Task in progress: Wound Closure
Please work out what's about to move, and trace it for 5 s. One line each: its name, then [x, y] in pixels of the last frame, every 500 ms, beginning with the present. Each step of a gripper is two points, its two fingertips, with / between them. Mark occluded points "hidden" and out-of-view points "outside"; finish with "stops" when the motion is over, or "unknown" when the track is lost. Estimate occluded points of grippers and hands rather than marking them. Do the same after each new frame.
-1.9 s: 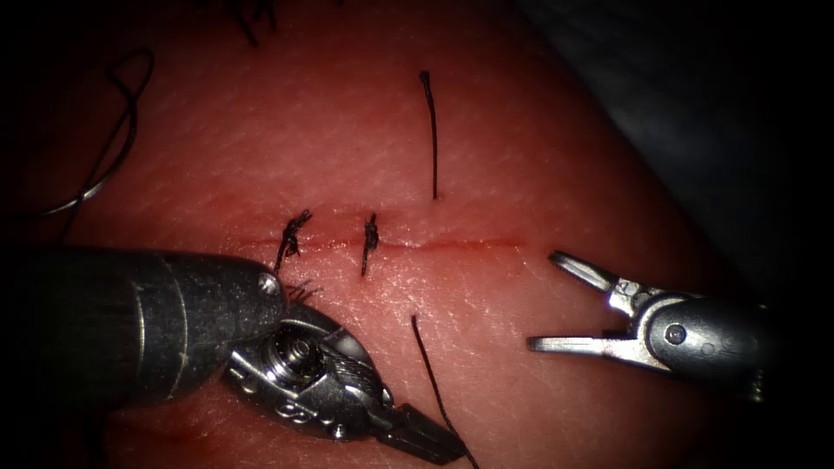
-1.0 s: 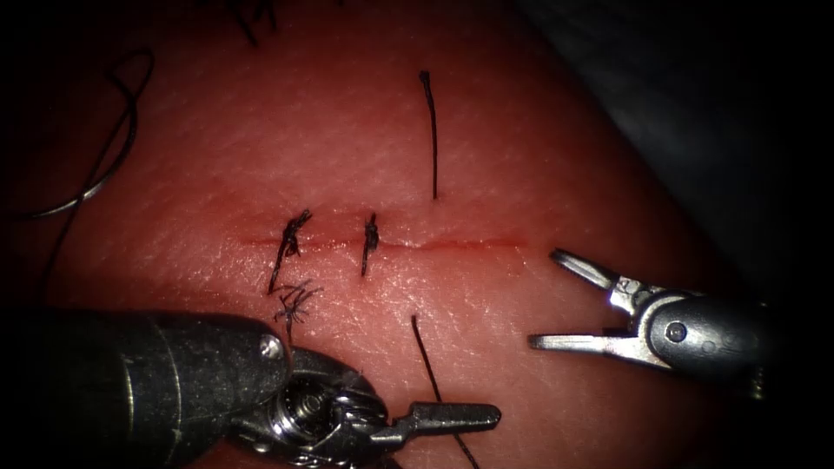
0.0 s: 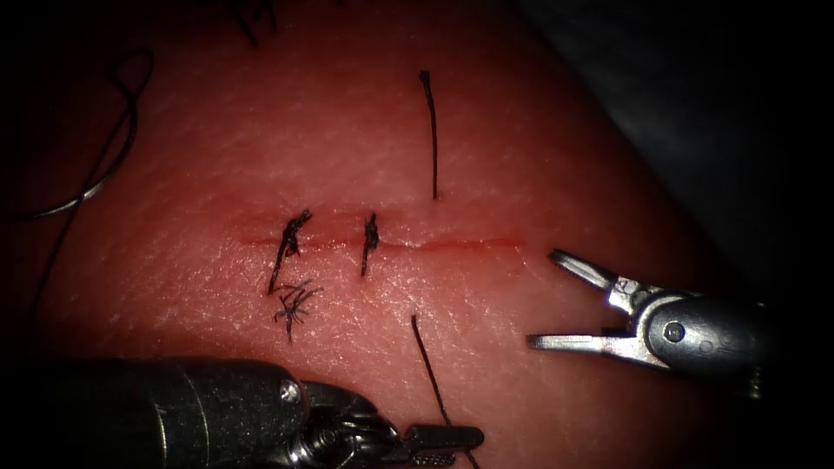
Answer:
black suture thread: [416, 326] [416, 326] [415, 326] [408, 322] [399, 301] [394, 286] [394, 280] [397, 280] [403, 283] [408, 287] [413, 285]
left gripper: [482, 436]/[453, 460] [507, 435]/[470, 467] [500, 451]/[487, 462] [485, 424]/[481, 431] [465, 375]/[461, 383] [457, 347]/[452, 354] [458, 338]/[453, 347] [462, 335]/[450, 355] [467, 328]/[437, 375] [471, 321]/[425, 395] [490, 357]/[440, 428]
right gripper: [551, 254]/[528, 341] [551, 255]/[528, 342] [551, 255]/[528, 343] [550, 253]/[528, 341] [507, 236]/[493, 325] [446, 235]/[439, 322] [394, 249]/[396, 331] [376, 258]/[389, 328] [382, 257]/[390, 305] [387, 257]/[391, 282] [393, 251]/[394, 267]

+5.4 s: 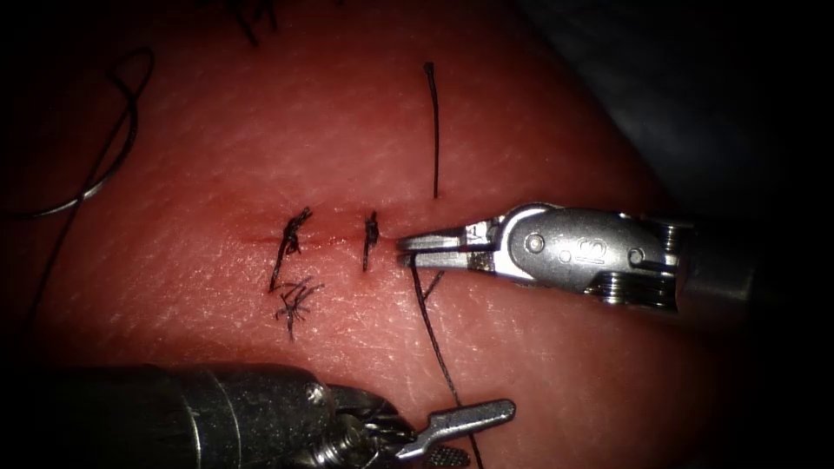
black suture thread: [417, 280] [416, 280] [410, 280] [392, 279] [378, 274] [378, 248] [382, 233] [391, 234] [393, 236] [388, 242] [388, 245]
left gripper: [513, 409]/[468, 461] [538, 461]/[490, 467] outside outside [431, 424]/[428, 432] [421, 386]/[418, 394] [431, 376]/[427, 384] [460, 384]/[455, 394] [473, 383]/[468, 393] [472, 387]/[467, 397] [480, 386]/[474, 396]
right gripper: [397, 244]/[399, 259] [396, 245]/[397, 259] [395, 246]/[396, 261] [417, 267]/[417, 283] [436, 280]/[436, 304] [445, 257]/[443, 321] [457, 233]/[454, 320] [462, 211]/[459, 307] [405, 203]/[413, 305] [335, 215]/[354, 311] [313, 223]/[325, 315]

